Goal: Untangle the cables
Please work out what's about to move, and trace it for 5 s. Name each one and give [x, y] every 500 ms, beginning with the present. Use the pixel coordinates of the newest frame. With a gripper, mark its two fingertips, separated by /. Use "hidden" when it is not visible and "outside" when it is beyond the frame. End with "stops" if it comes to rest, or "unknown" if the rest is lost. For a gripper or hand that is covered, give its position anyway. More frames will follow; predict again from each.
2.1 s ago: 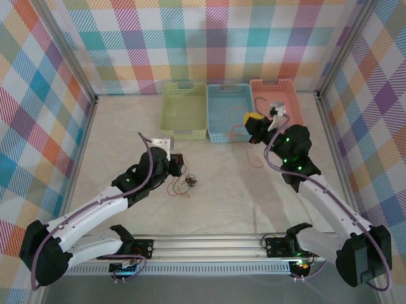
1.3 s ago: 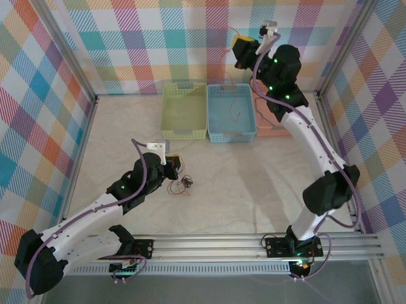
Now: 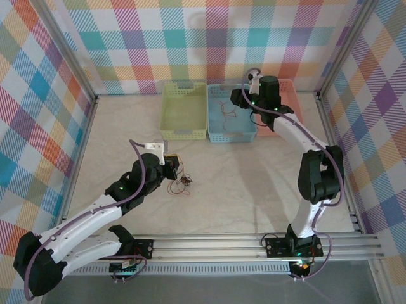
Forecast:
long red cable: [179, 182] [179, 182] [181, 172] [180, 179] [181, 182] [183, 176] [185, 172] [184, 170] [181, 172] [179, 190] [177, 196]
tangled black cable: [185, 181] [185, 181] [186, 170] [184, 178] [185, 180] [186, 172] [186, 166] [186, 161] [183, 152] [182, 171] [181, 176]
robot's left gripper: [176, 156]/[176, 156] [179, 157]/[179, 157] [181, 146]/[181, 146] [182, 154]/[182, 154] [184, 155]/[184, 155] [188, 158]/[188, 158] [191, 153]/[191, 153] [189, 151]/[189, 151] [172, 151]/[172, 151] [162, 144]/[162, 145] [174, 148]/[174, 148]
robot's right gripper: [232, 94]/[239, 95] [220, 127]/[227, 124] [198, 170]/[202, 158] [190, 179]/[191, 166] [186, 172]/[188, 164] [186, 165]/[187, 162] [188, 160]/[188, 158] [188, 154]/[189, 151] [187, 146]/[190, 140] [199, 158]/[206, 150] [197, 163]/[204, 153]

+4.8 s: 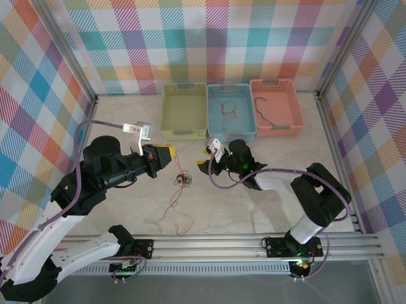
long red cable: [178, 199] [176, 193] [181, 190] [187, 187] [193, 184] [194, 178] [195, 171] [197, 171] [203, 171] [197, 168] [160, 169]
tangled black cable: [181, 181] [180, 171] [184, 170] [188, 169] [193, 168] [192, 164] [191, 160] [193, 156] [196, 156] [194, 150] [187, 146]
robot's left gripper: [175, 148]/[175, 149] [179, 146]/[179, 146] [184, 145]/[184, 145] [190, 136]/[191, 136] [199, 133]/[199, 133] [198, 122]/[198, 122] [202, 117]/[202, 117] [206, 115]/[206, 115] [207, 115]/[207, 115] [201, 118]/[201, 118] [132, 143]/[132, 143]
robot's right gripper: [197, 162]/[204, 153] [196, 164]/[203, 153] [192, 174]/[196, 162] [188, 177]/[191, 165] [187, 178]/[189, 166] [186, 177]/[188, 163] [186, 176]/[187, 163] [186, 173]/[188, 162] [187, 171]/[188, 168] [191, 162]/[191, 162] [216, 140]/[217, 140]

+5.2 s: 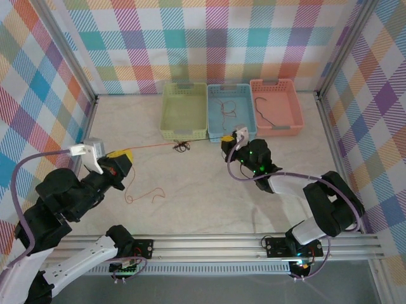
long red cable: [140, 172] [155, 187] [166, 195] [174, 199] [183, 203] [193, 198] stops
tangled black cable: [185, 146] [198, 160] [206, 165] [212, 162] [217, 159] [218, 158] [220, 156] [215, 160] [213, 163] [213, 165] [213, 168]
robot's left gripper: [129, 150]/[129, 150] [134, 161]/[134, 161] [171, 181]/[171, 181] [167, 171]/[182, 168] [204, 169]/[211, 166] [212, 162]/[212, 162] [213, 160]/[214, 160] [211, 157]/[211, 157] [209, 163]/[209, 163] [208, 167]/[208, 167] [207, 167]/[207, 167]
robot's right gripper: [223, 138]/[223, 138] [233, 138]/[233, 138] [236, 145]/[236, 145] [237, 153]/[237, 153] [238, 154]/[238, 154] [238, 154]/[238, 154] [234, 152]/[246, 149] [228, 154]/[232, 149] [216, 163]/[220, 156] [211, 157]/[212, 155] [217, 159]/[223, 152]

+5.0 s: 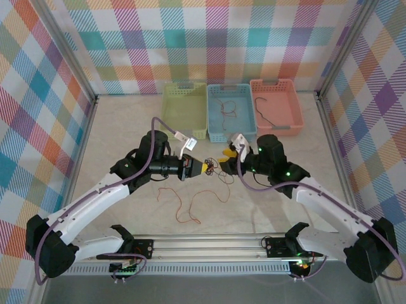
long red cable: [195, 197] [194, 197] [193, 198] [192, 198] [192, 198] [192, 197] [192, 197] [190, 195] [190, 194] [187, 195] [185, 195]
tangled black cable: [213, 168] [207, 170] [205, 170] [205, 172] [204, 172] [202, 172] [200, 172] [199, 166] [197, 167] [193, 167] [193, 167]
robot's left gripper: [207, 167]/[207, 167] [206, 168]/[206, 168] [203, 168]/[203, 168] [201, 171]/[201, 171] [201, 171]/[201, 171] [199, 173]/[200, 173] [196, 169]/[196, 169] [196, 164]/[197, 164] stops
robot's right gripper: [218, 161]/[223, 153] [215, 169]/[218, 162] [212, 175]/[215, 165] [211, 172]/[211, 171] [207, 180]/[207, 179] [212, 170]/[213, 169] [215, 170]/[216, 164] [202, 170]/[203, 168] [200, 165]/[202, 160] [197, 168]/[200, 161] [196, 169]/[199, 161]

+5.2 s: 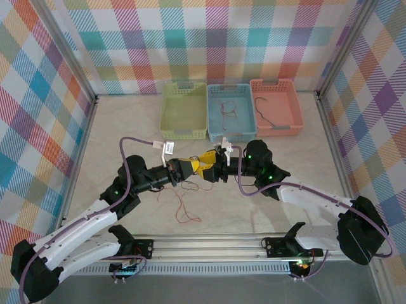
long red cable: [185, 195] [185, 195] [186, 195] [189, 194] [192, 194] stops
tangled black cable: [193, 168] [195, 169] [197, 169] [203, 171] [208, 172] stops
robot's left gripper: [199, 163]/[199, 163] [201, 161]/[201, 161] [188, 165]/[188, 165] [177, 165]/[177, 165] [189, 162]/[194, 164] [194, 158]/[202, 164] [186, 159]/[196, 174] [195, 151]/[203, 164] [197, 148]/[205, 159] [198, 144]/[208, 155] [197, 142]/[209, 150]
robot's right gripper: [196, 170]/[198, 160] [196, 167]/[196, 164] [211, 169]/[211, 168] [226, 158]/[226, 158] [218, 166]/[218, 166] [216, 170]/[216, 170] [216, 169]/[216, 169] [216, 171]/[216, 170] [215, 172]/[215, 171] stops

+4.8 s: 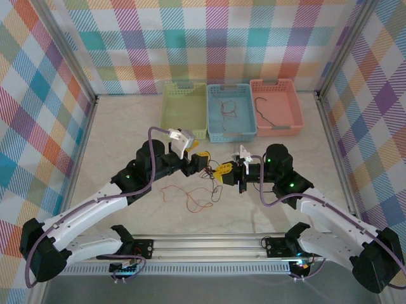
long red cable: [192, 193] [192, 191] [189, 190] [185, 186] [183, 183] [183, 183] [183, 183] [183, 183] [185, 183] [185, 183] [190, 184]
tangled black cable: [211, 175] [209, 172] [195, 152] [185, 150] [180, 148] [179, 148] [179, 148] [179, 148] [181, 148] [181, 148] [191, 140]
robot's left gripper: [199, 143]/[209, 153] [195, 137]/[208, 144] [184, 132]/[194, 133] [178, 126]/[178, 126] [151, 147]/[156, 146] [149, 154]/[154, 152] [150, 155]/[155, 153] [158, 160]/[167, 156] [170, 157]/[177, 152] [174, 154]/[176, 152] [188, 135]/[188, 135]
robot's right gripper: [214, 174]/[214, 173] [213, 173]/[213, 173] [213, 174]/[213, 171] [216, 173]/[218, 167] [195, 153]/[200, 150] [187, 151]/[194, 149] [187, 151]/[194, 149] [192, 152]/[200, 149] [197, 150]/[205, 147] [199, 153]/[207, 150] [201, 152]/[208, 148]

